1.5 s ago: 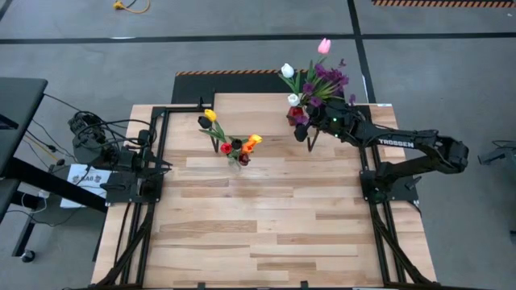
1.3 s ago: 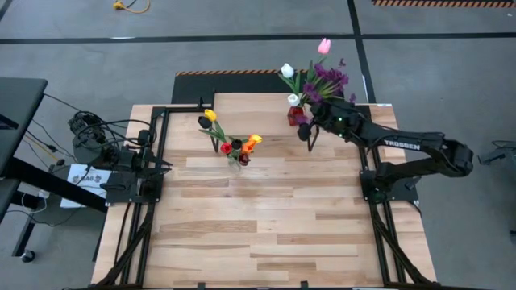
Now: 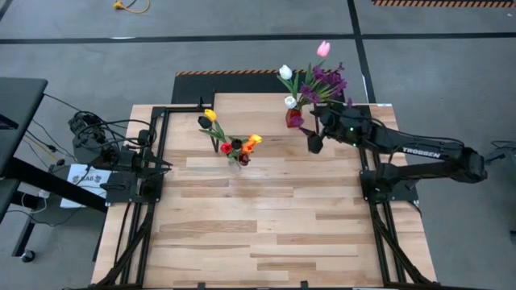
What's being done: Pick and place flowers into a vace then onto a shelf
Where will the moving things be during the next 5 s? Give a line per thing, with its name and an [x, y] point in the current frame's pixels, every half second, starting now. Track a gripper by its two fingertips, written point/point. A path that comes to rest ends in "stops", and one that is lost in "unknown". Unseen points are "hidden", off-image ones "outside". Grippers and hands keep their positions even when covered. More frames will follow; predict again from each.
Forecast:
robot's left gripper: [174, 167]/[173, 170] [174, 167]/[173, 170] [181, 169]/[181, 170] [185, 181]/[185, 183] [198, 184]/[198, 187] [214, 176]/[218, 186] [219, 172]/[226, 183] [222, 173]/[229, 183] [216, 163]/[227, 176] [219, 158]/[229, 170] [221, 154]/[232, 165]
robot's right gripper: [299, 126]/[309, 112] [305, 158]/[310, 141] [306, 183]/[309, 166] [310, 193]/[313, 175] [311, 193]/[313, 176] [311, 195]/[313, 177] [313, 203]/[313, 184] stops

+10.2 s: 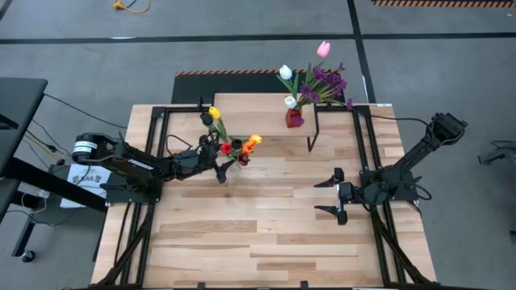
clear glass vase with colourful tulips: [232, 143] [232, 143] [232, 143] [232, 143] [230, 142] [233, 143] [233, 138] [227, 124] [210, 97] [210, 84] [231, 79]
robot's left gripper: [230, 145]/[237, 158] [233, 145]/[240, 158] [233, 145]/[239, 158] [233, 146]/[238, 156] [234, 147]/[239, 156] [238, 148]/[242, 158] [248, 151]/[252, 162] [234, 132]/[238, 144] [222, 104]/[228, 115] [222, 92]/[228, 102] [235, 86]/[241, 95]

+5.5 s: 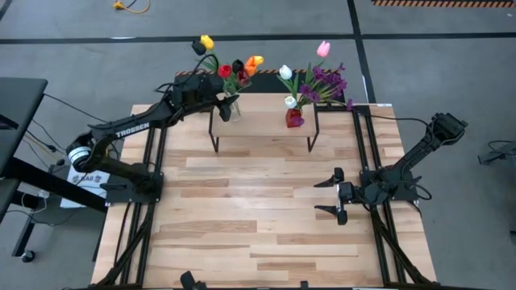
robot's left gripper: [232, 86]/[238, 94] [232, 88]/[239, 97] [234, 90]/[241, 100] [232, 89]/[241, 103] [228, 89]/[237, 104] [218, 95]/[227, 110] [200, 109]/[206, 124] [210, 150]/[208, 169] [210, 171]/[205, 188] [211, 169]/[208, 186] [213, 174]/[210, 190]
robot's right gripper: [315, 206]/[314, 187] [315, 206]/[314, 187] [315, 206]/[314, 187] [315, 206]/[314, 187] [315, 206]/[314, 187] [315, 206]/[314, 187] [311, 196]/[312, 177] [312, 189]/[314, 170] [324, 180]/[326, 162] stops

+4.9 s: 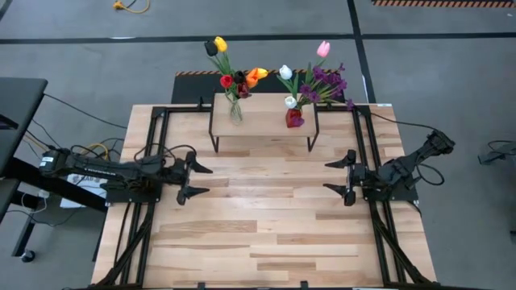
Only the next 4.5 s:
robot's left gripper: [213, 172]/[209, 189] [207, 179]/[203, 195] [202, 172]/[198, 188] stops

